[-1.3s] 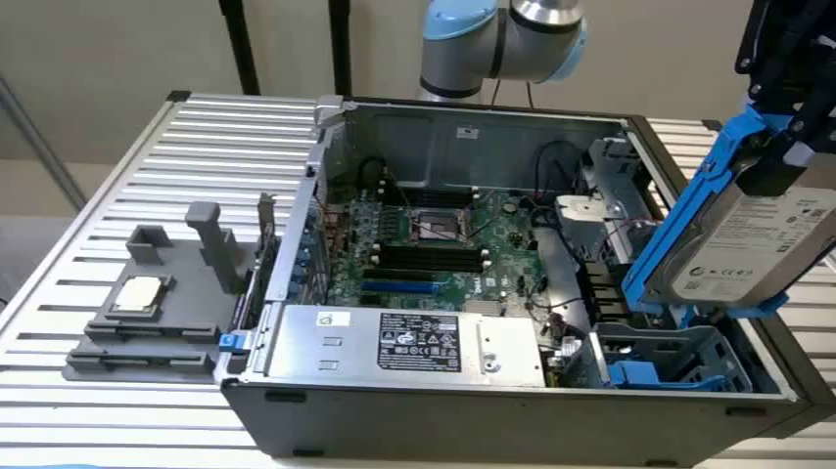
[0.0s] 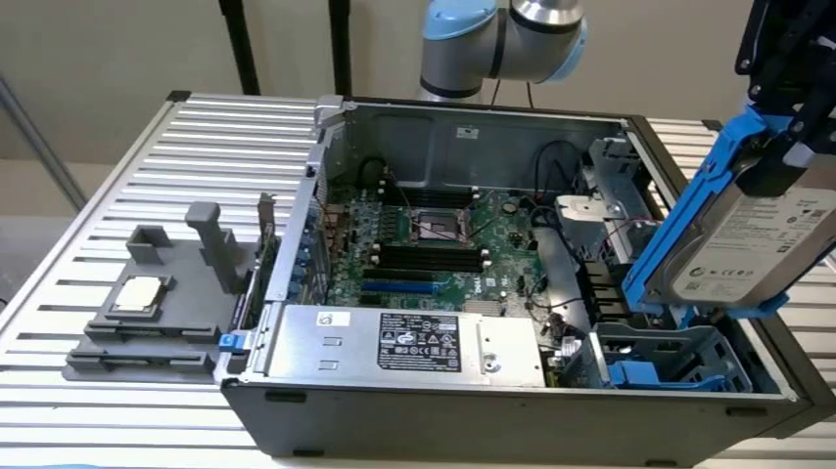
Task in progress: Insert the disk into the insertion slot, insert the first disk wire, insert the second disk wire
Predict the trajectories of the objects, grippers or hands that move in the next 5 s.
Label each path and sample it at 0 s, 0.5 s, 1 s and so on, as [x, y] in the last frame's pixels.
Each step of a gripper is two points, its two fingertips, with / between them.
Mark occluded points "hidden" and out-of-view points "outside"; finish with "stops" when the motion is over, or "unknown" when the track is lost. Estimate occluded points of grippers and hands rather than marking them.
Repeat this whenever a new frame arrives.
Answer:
hard disk in blue caddy: [759, 223] [753, 235] [747, 247] [742, 259] [739, 267] [737, 272] [733, 278] [728, 283] [726, 284] stops
gripper: [738, 161]/[759, 186] [734, 170]/[754, 195] [729, 185]/[748, 210] [725, 202]/[745, 228] [726, 213]/[746, 240] [724, 219]/[743, 246] [719, 223]/[738, 251] [713, 230]/[731, 257] [710, 232]/[728, 259] stops

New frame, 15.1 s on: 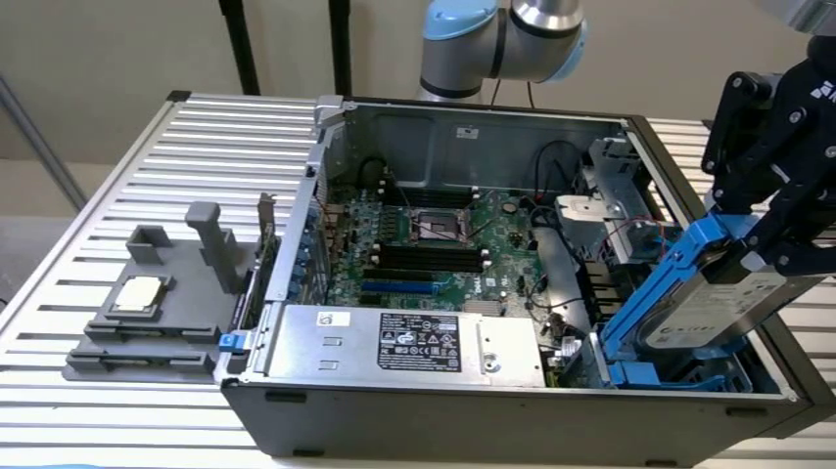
hard disk in blue caddy: [718, 293] [717, 295] [716, 296] [716, 298] [715, 300] [713, 300] [711, 300] [711, 301] [700, 312] [653, 360] [641, 373]
gripper: [702, 244]/[720, 273] [700, 249]/[717, 277] [697, 251]/[715, 280] [696, 253]/[713, 282] [695, 254]/[712, 283] [692, 255]/[709, 283] [688, 251]/[704, 279] [687, 253]/[702, 282] [686, 257]/[702, 285] [686, 257]/[702, 287] [684, 253]/[705, 292]

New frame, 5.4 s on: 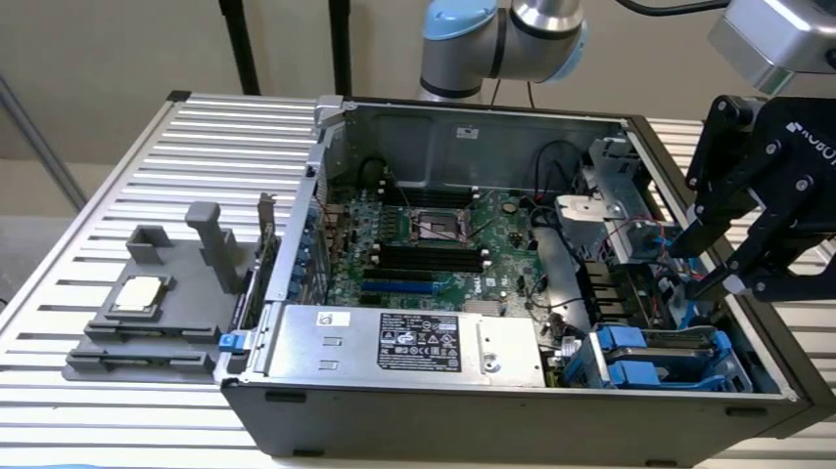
gripper: [684, 253]/[705, 292] [684, 253]/[705, 292] [687, 259]/[701, 286] [687, 259]/[701, 286] [687, 259]/[701, 286] [687, 259]/[701, 286] [713, 262]/[728, 288] [735, 270]/[751, 296] [754, 279]/[770, 304] [749, 286]/[765, 311] [742, 293]/[757, 318]

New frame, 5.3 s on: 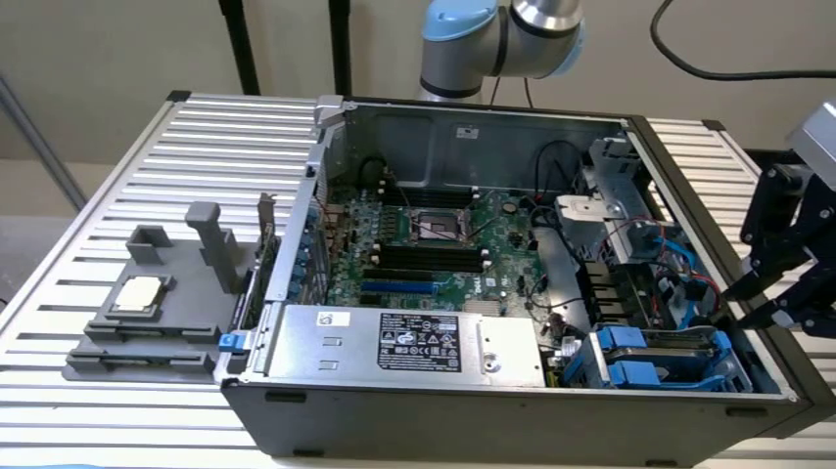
gripper: [737, 297]/[752, 321] [722, 297]/[736, 320] [706, 294]/[719, 317] [689, 286]/[702, 309] [674, 273]/[697, 316] [658, 275]/[680, 318] [662, 286]/[685, 330] [672, 292]/[695, 338] [693, 293]/[717, 339] [703, 298]/[727, 344] [703, 303]/[727, 350]

